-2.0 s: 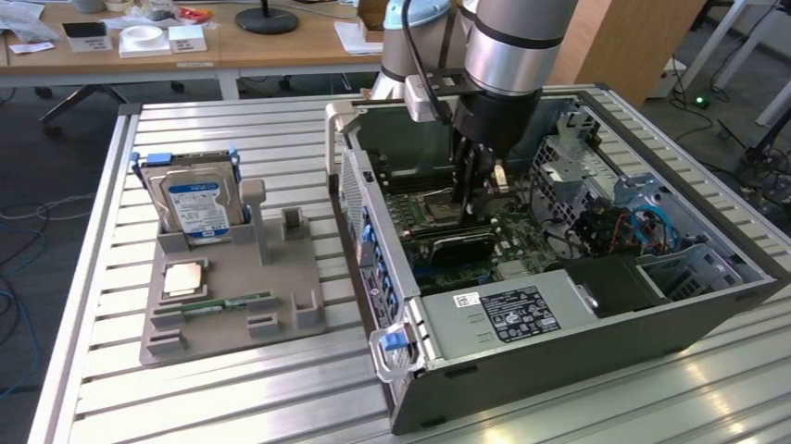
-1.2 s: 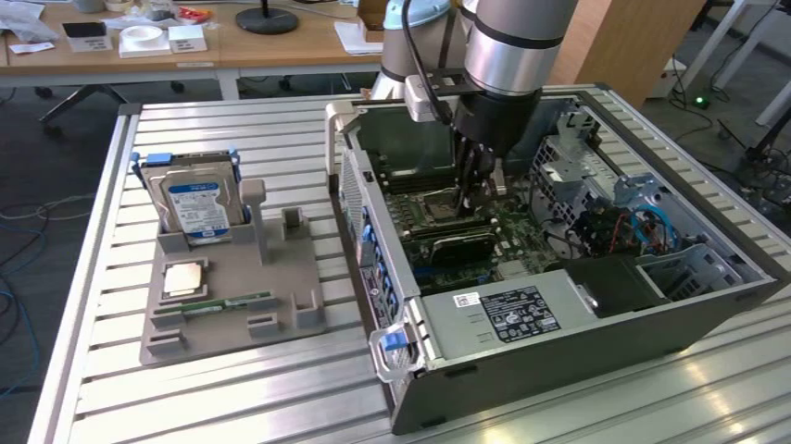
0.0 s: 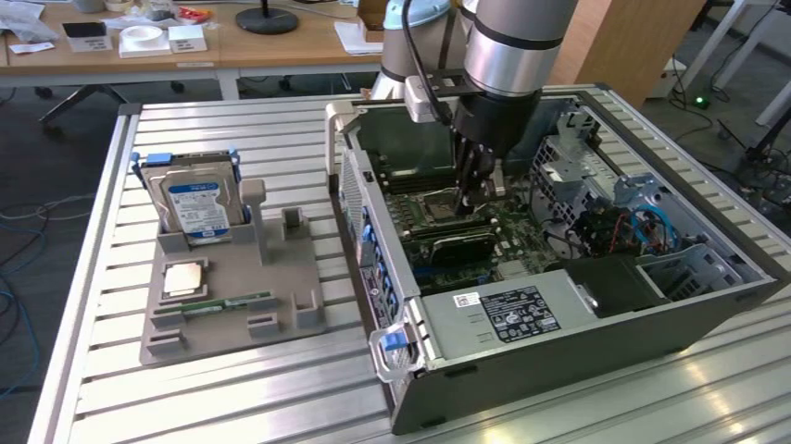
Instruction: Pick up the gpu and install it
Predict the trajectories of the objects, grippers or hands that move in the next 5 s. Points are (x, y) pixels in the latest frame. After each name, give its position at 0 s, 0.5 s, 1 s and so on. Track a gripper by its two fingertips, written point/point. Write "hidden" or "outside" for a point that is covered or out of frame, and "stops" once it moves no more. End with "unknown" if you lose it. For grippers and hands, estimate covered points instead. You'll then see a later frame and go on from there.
gripper: (461, 214)/(462, 214) (460, 216)/(460, 216) (458, 221)/(458, 221) (457, 226)/(457, 226) (456, 226)/(456, 227) (455, 227)/(455, 228) (454, 232)/(454, 232) stops

